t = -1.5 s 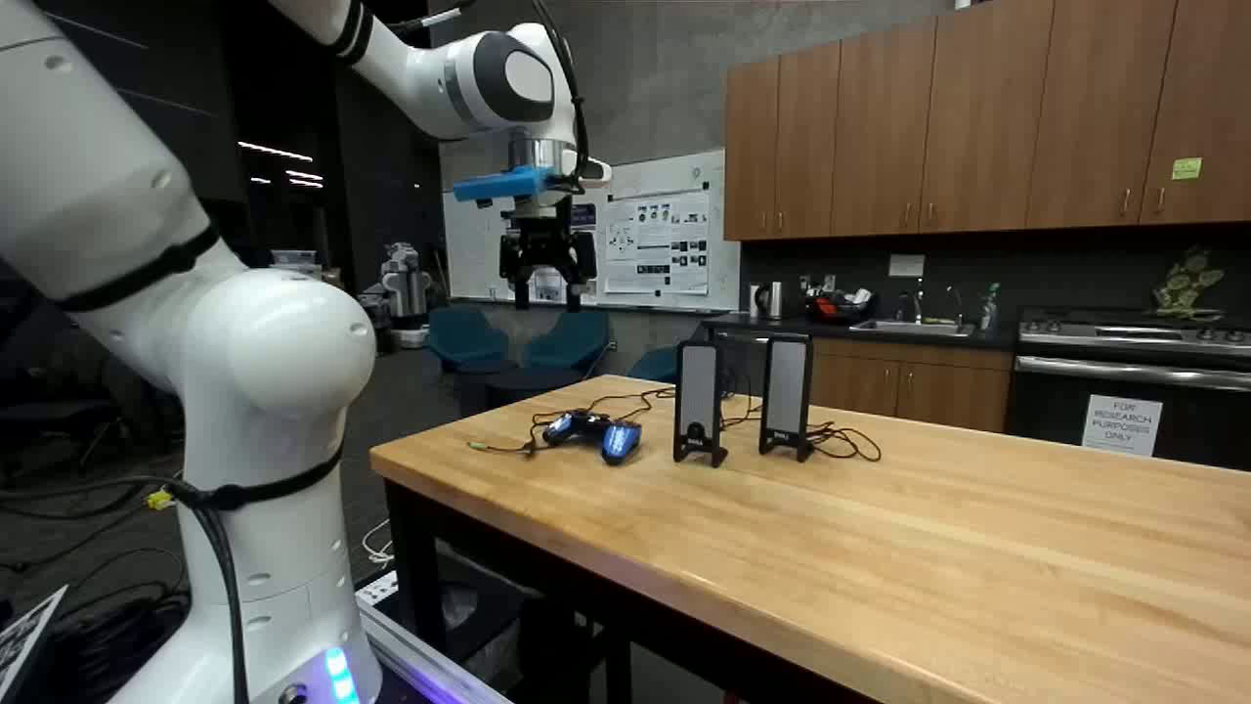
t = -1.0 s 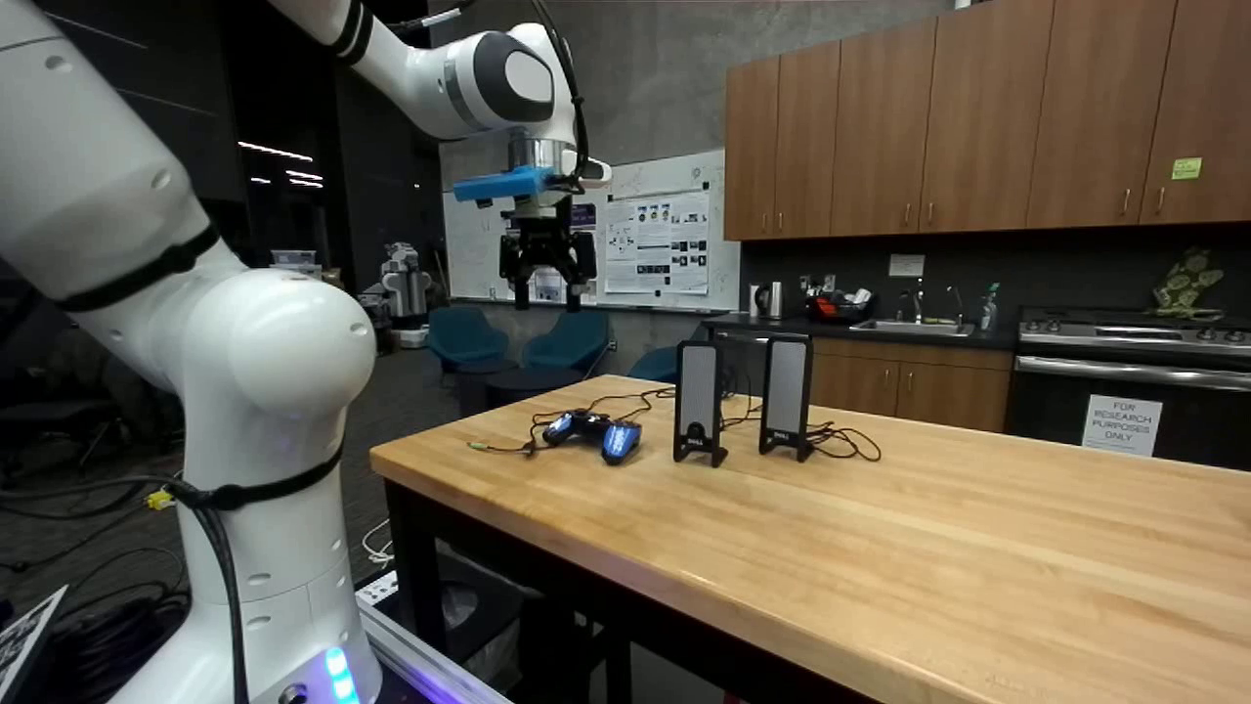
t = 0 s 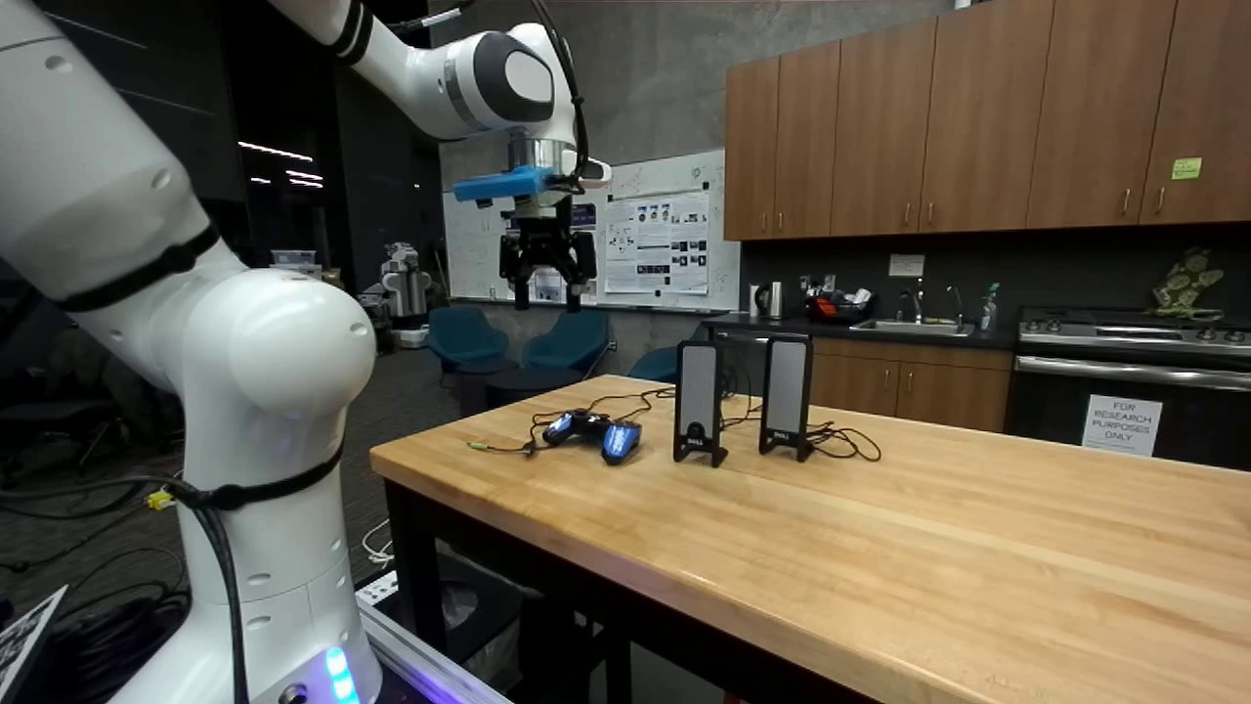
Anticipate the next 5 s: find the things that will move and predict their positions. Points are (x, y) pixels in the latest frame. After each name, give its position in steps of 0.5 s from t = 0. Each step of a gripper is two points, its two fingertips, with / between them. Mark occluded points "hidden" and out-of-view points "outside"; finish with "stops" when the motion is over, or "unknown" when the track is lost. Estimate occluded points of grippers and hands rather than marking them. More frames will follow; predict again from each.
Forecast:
gripper: (572, 315)/(525, 312) (572, 315)/(525, 312) (571, 318)/(523, 314) (570, 318)/(523, 315) (566, 326)/(519, 322) (549, 349)/(503, 346) (526, 374)/(478, 372) (508, 385)/(459, 382) (509, 397)/(460, 394) (506, 412)/(462, 409) (495, 416)/(441, 415)

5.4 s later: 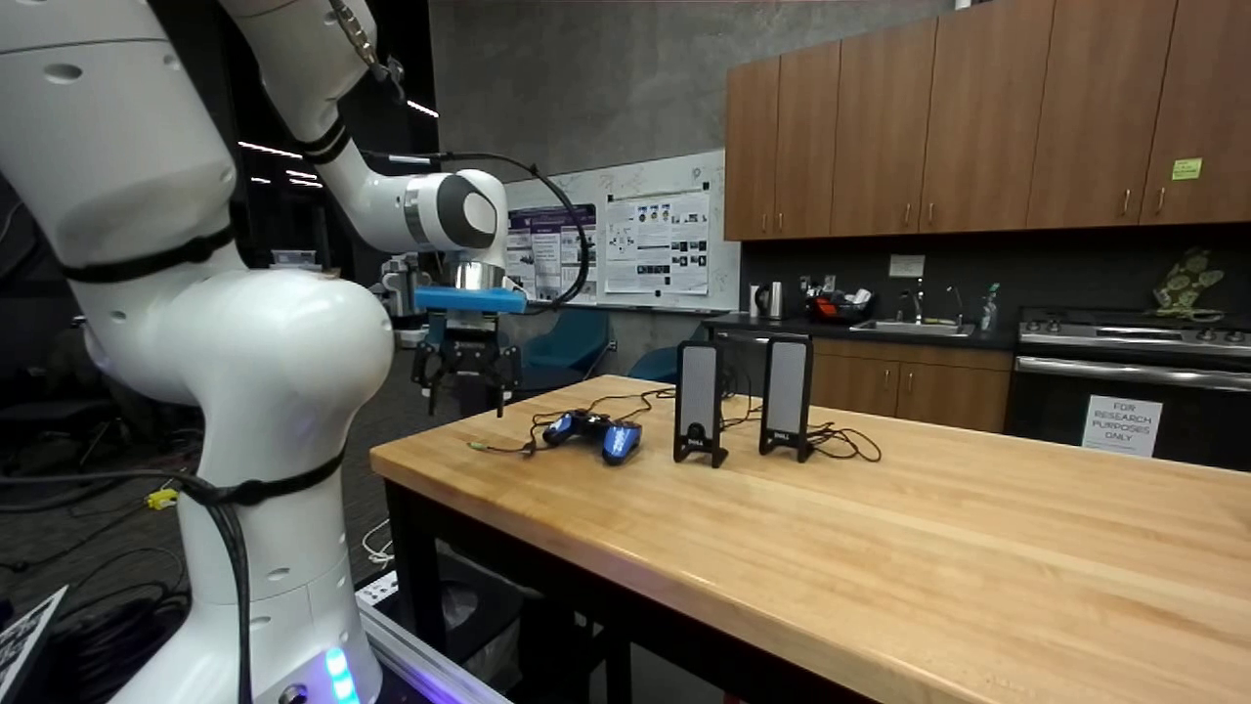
gripper: (498, 418)/(436, 416) (486, 413)/(427, 413) (471, 414)/(420, 414) (471, 414)/(420, 414) (472, 414)/(421, 414) (480, 418)/(431, 420) (493, 433)/(446, 437) (494, 442)/(449, 447) (488, 447)/(464, 450) (478, 451)/(473, 452) (451, 447)/(446, 448)

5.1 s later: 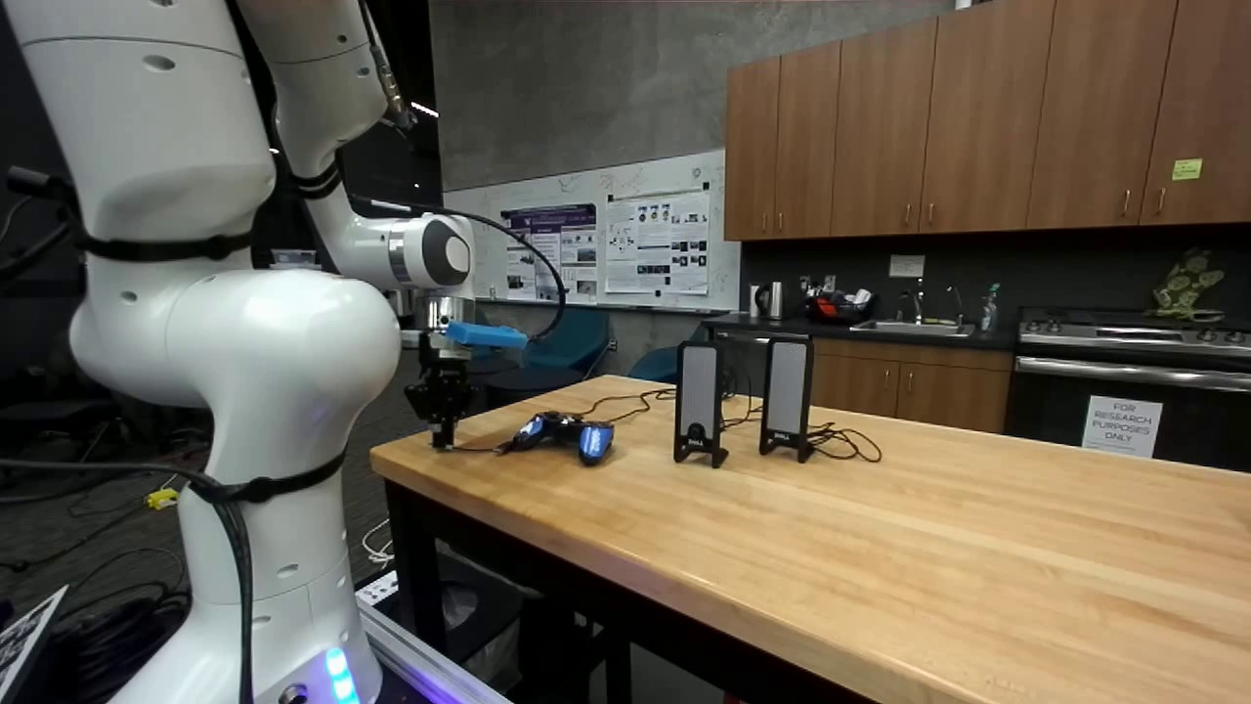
blue and black game controller: (567, 434) (547, 435) (528, 436) stops
gripper: (446, 446)/(441, 447) (428, 435)/(424, 436) (418, 433)/(414, 434) (424, 436)/(409, 438) (461, 414)/(428, 420) (513, 396)/(477, 405) (544, 396)/(505, 406) (553, 409)/(510, 418) (549, 429)/(508, 435) (547, 436)/(507, 442) (546, 440)/(514, 445)

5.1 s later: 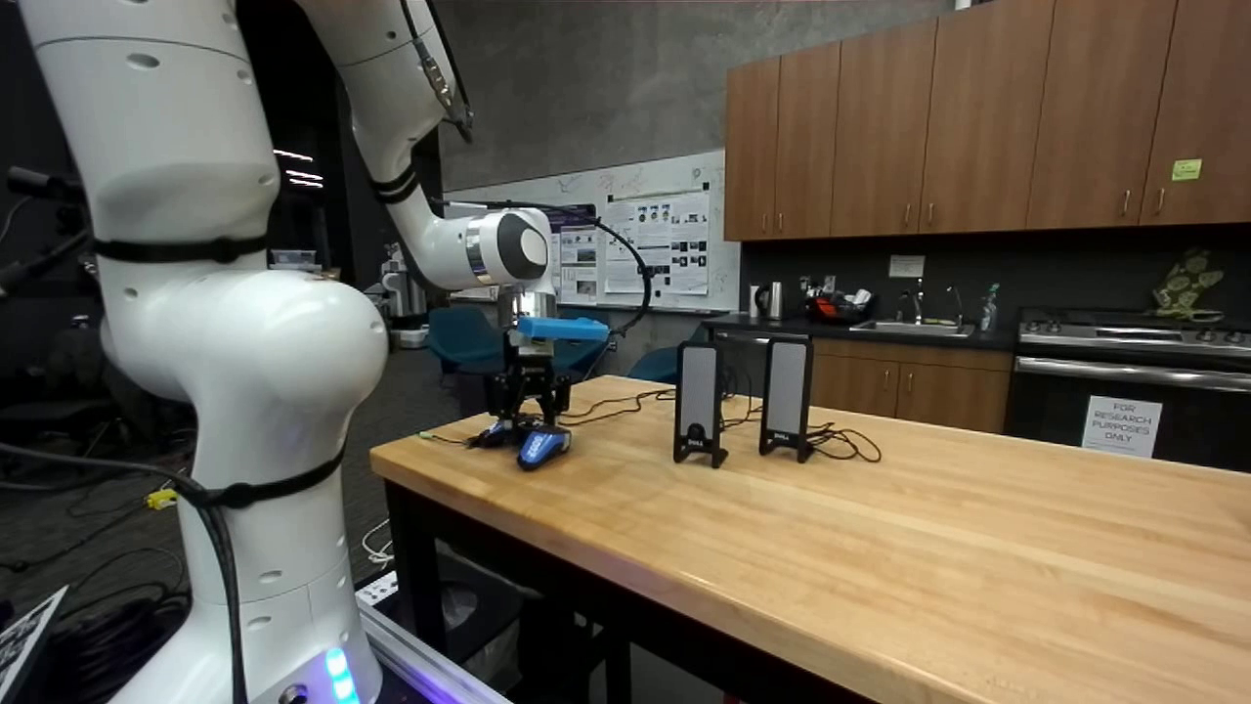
blue and black game controller: (528, 438) (532, 436) (542, 433) (551, 435) (561, 437) (567, 442) (567, 449) (567, 457) stops
gripper: (548, 441)/(515, 445) (548, 438)/(513, 440) (564, 435)/(526, 438) (573, 440)/(533, 443) (585, 440)/(544, 442) (596, 441)/(554, 443) (597, 448)/(554, 448) (595, 457)/(551, 456) (598, 458)/(547, 457) (602, 441)/(540, 441) (577, 407)/(519, 414)

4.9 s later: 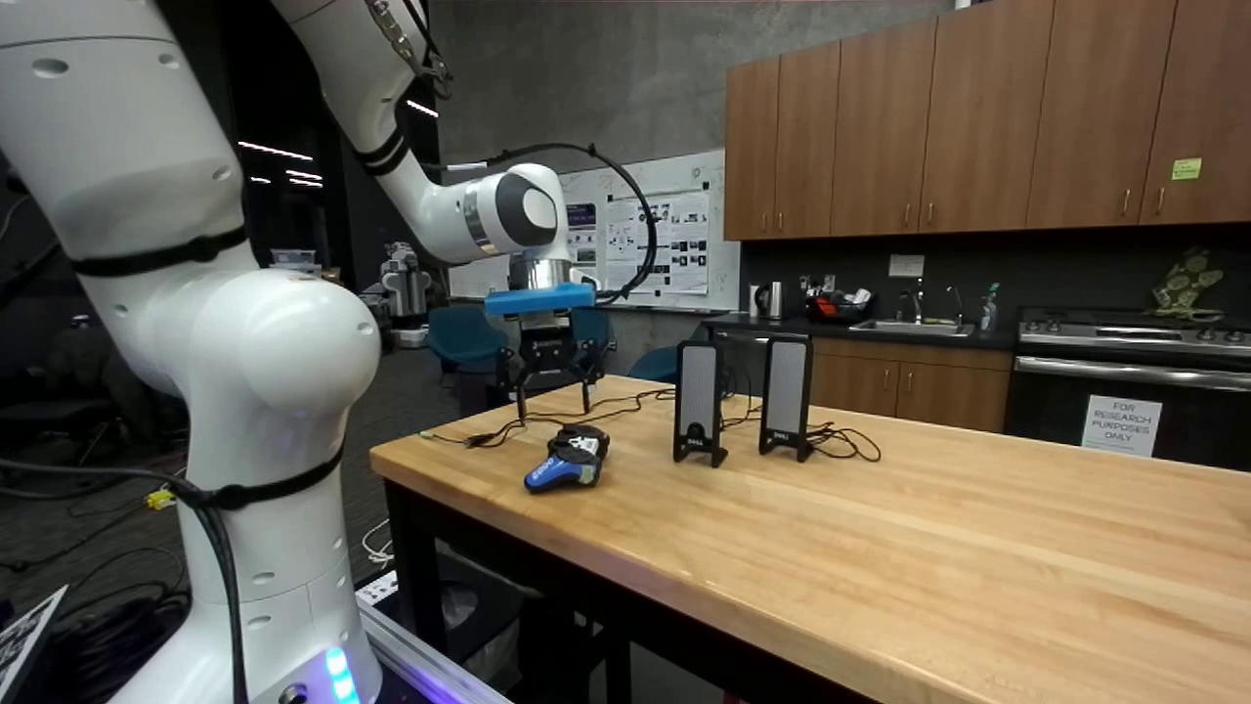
gripper: (586, 413)/(527, 418) (556, 405)/(499, 413) (530, 418)/(474, 420) (508, 438)/(457, 438) (505, 437)/(463, 436) (493, 440)/(479, 439) (492, 439)/(482, 439) (492, 437)/(482, 436) (494, 424)/(484, 424) (504, 407)/(494, 407) (503, 408)/(494, 408)

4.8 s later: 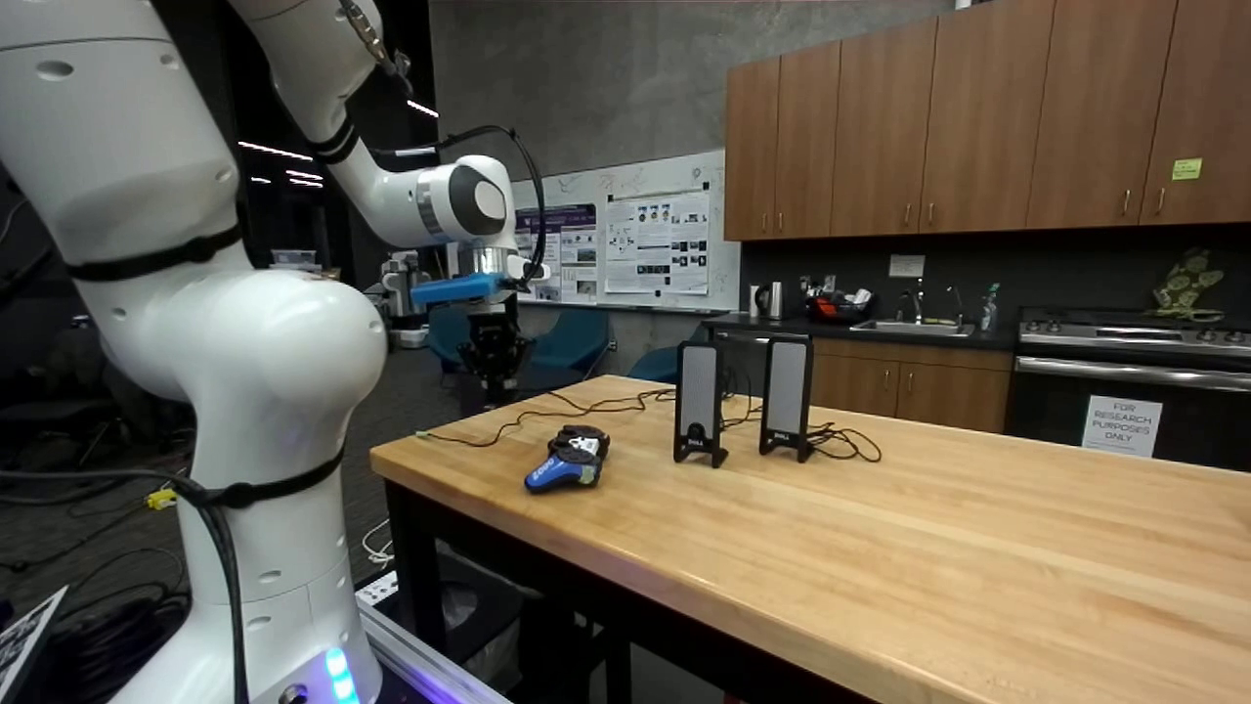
gripper: (506, 405)/(497, 405) (497, 418)/(488, 418) (484, 433)/(474, 433) (484, 437)/(453, 437) (483, 422)/(428, 423) (474, 421)/(416, 422) (458, 422)/(404, 427) (449, 421)/(408, 429) (437, 430)/(407, 437) (435, 437)/(424, 439) (451, 427)/(449, 428)

